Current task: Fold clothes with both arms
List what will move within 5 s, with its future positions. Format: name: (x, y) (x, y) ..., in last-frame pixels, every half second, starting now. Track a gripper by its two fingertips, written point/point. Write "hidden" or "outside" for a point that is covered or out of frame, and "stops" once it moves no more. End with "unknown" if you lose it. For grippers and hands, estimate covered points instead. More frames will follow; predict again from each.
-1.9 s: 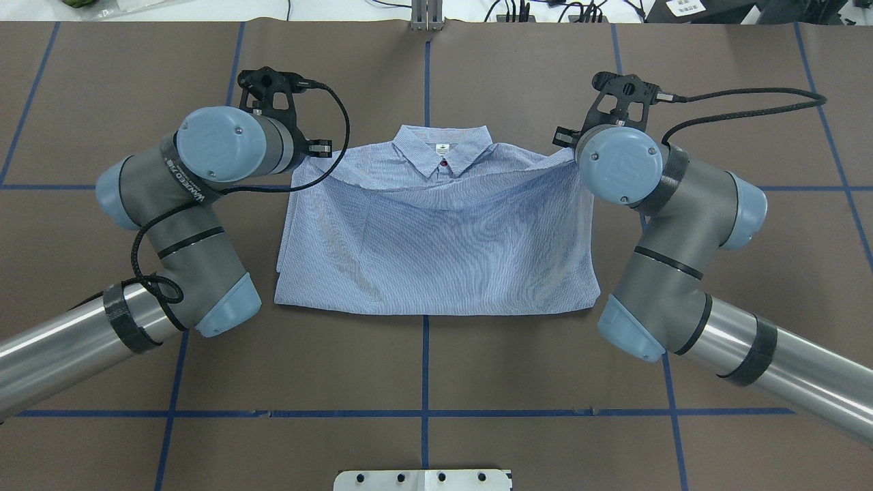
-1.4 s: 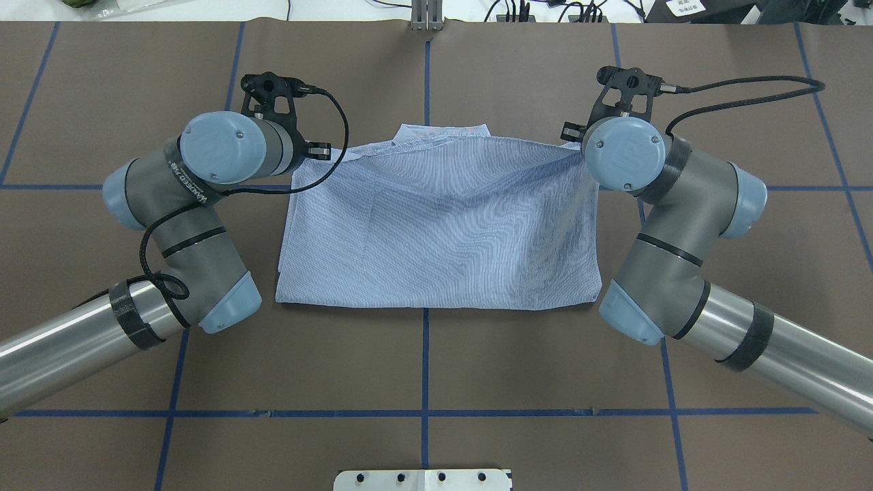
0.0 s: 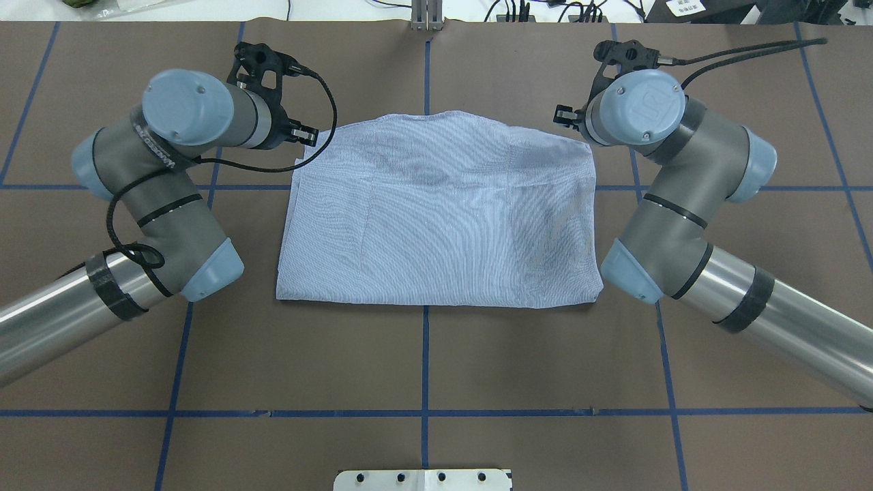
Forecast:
light blue striped shirt: (439, 215) (439, 216) (439, 217) (439, 217) (439, 217) (439, 217) (439, 217) (439, 217) (422, 217) (392, 217) (363, 196)
robot's left gripper: (287, 127)/(309, 134) (251, 121)/(296, 142) (268, 202)/(314, 214) (288, 257)/(335, 260) (288, 271)/(328, 271) (277, 274)/(317, 275) (275, 277)/(314, 278) (292, 285)/(310, 286) (295, 281)/(295, 281) (231, 201)/(231, 202) (224, 102)/(225, 102)
robot's right gripper: (578, 125)/(597, 129) (571, 112)/(623, 123) (570, 110)/(622, 121) (569, 109)/(621, 120) (569, 109)/(621, 120) (569, 109)/(621, 120) (568, 110)/(620, 121) (566, 112)/(618, 123) (564, 115)/(616, 126) (556, 120)/(608, 132) (536, 129)/(588, 143)

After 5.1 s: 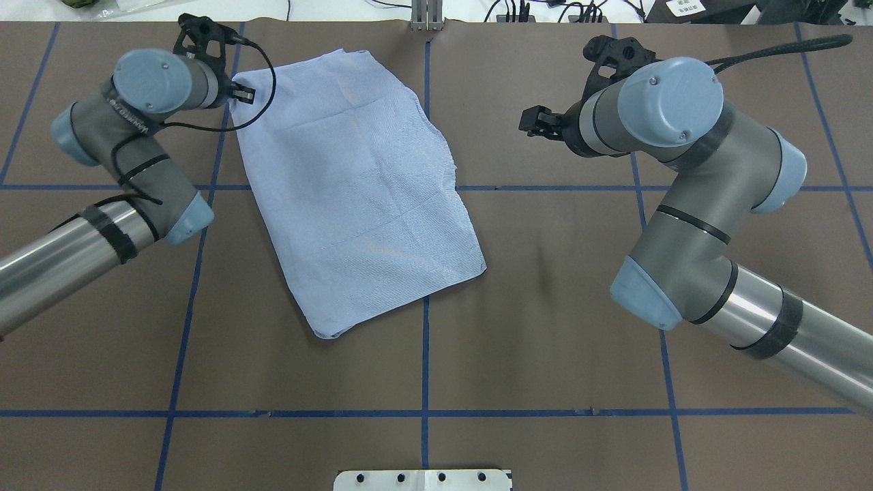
robot's left gripper: (233, 88)/(234, 88) (251, 60)/(258, 63) (219, 65)/(261, 82) (214, 70)/(258, 88) (215, 71)/(259, 89) (216, 72)/(259, 90) (214, 74)/(258, 92) (214, 74)/(258, 92) (213, 75)/(257, 93) (214, 74)/(258, 92) (221, 110)/(264, 121)
robot's right gripper: (532, 131)/(583, 146) (516, 145)/(568, 161) (468, 196)/(518, 220) (421, 228)/(463, 260) (412, 250)/(448, 282) (413, 258)/(444, 288) (413, 259)/(440, 287) (414, 260)/(440, 286) (420, 263)/(433, 275) (425, 267)/(426, 268) (422, 262)/(424, 263)

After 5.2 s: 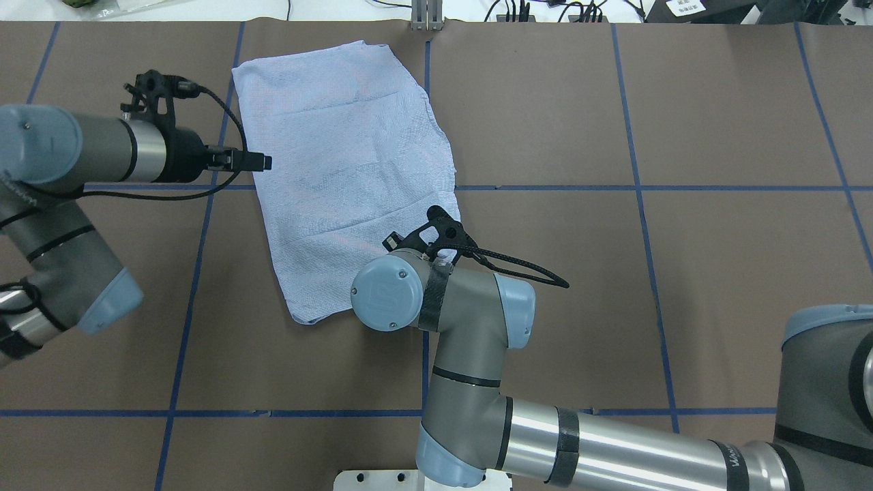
light blue striped shirt: (355, 181) (355, 181) (355, 181) (355, 181) (355, 181) (355, 181) (355, 181) (369, 193) (413, 250) (430, 288) (437, 300)
robot's left gripper: (227, 159)/(269, 164) (238, 253)/(279, 246) (273, 289)/(307, 278) (287, 300)/(324, 288) (292, 311)/(331, 301) (299, 311)/(332, 303) (315, 306)/(315, 306) (337, 304)/(338, 304) (363, 330)/(364, 330) (370, 380)/(371, 380) (357, 351)/(357, 351)
robot's right gripper: (422, 261)/(423, 262) (424, 259)/(425, 261) (423, 259)/(424, 260) (423, 259)/(423, 260) (423, 259)/(424, 260) (422, 259)/(423, 260) (423, 259)/(424, 260) (457, 269)/(458, 270) (491, 338)/(492, 339) (515, 405)/(517, 406) (507, 364)/(509, 365)

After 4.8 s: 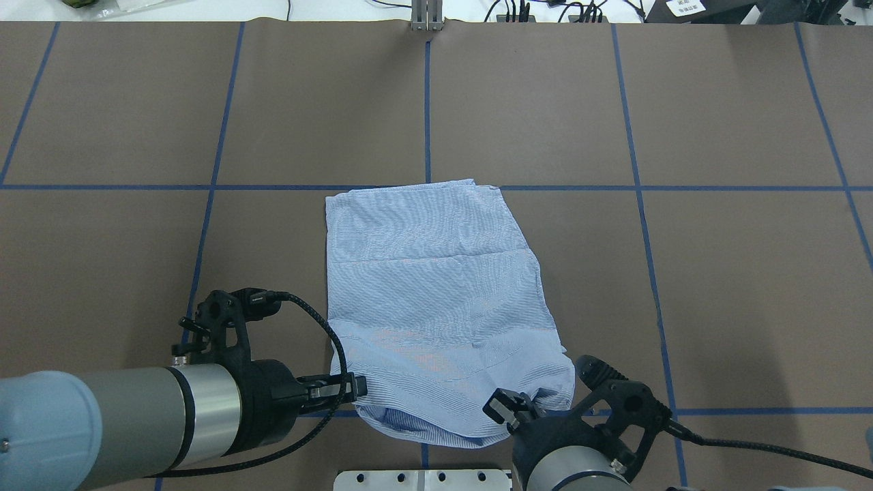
light blue striped shirt: (441, 314) (431, 278) (421, 259) (421, 252) (421, 247) (421, 242) (421, 236) stops
robot's left gripper: (361, 377)/(361, 377) (351, 284)/(352, 284) (333, 206)/(333, 206) (350, 182)/(351, 182) (345, 171)/(345, 171) (339, 166)/(348, 165) (293, 139)/(336, 146) (266, 124)/(312, 137) (263, 121)/(310, 134) (261, 121)/(308, 134) (212, 139)/(258, 158)
robot's right gripper: (517, 390)/(518, 391) (490, 307)/(492, 308) (475, 241)/(477, 242) (459, 206)/(460, 207) (455, 185)/(456, 186) (453, 173)/(465, 180) (423, 164)/(469, 186) (410, 194)/(457, 208) (434, 168)/(478, 179) (445, 103)/(491, 117) (501, 84)/(555, 91)

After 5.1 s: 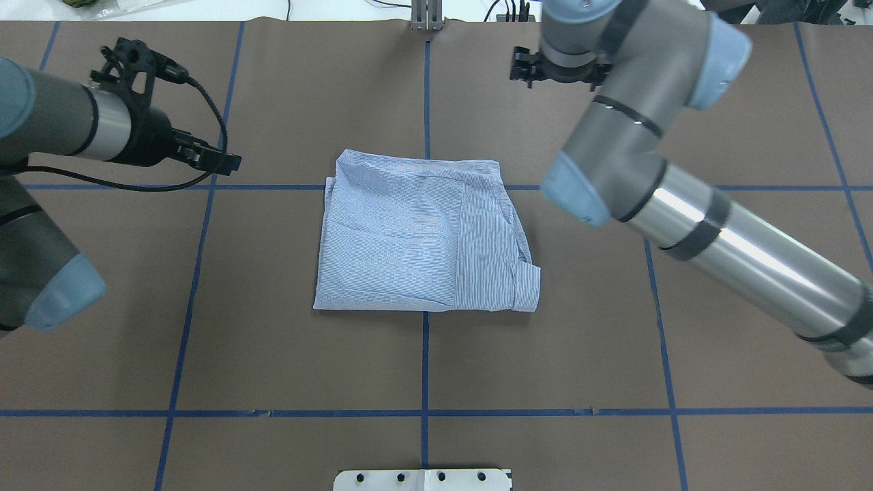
robot's left gripper: (193, 139)/(240, 161) (53, 104)/(103, 142) outside outside outside outside outside outside stops
robot's right gripper: (534, 84)/(590, 86) (754, 100)/(821, 83) outside outside outside outside outside outside outside outside outside

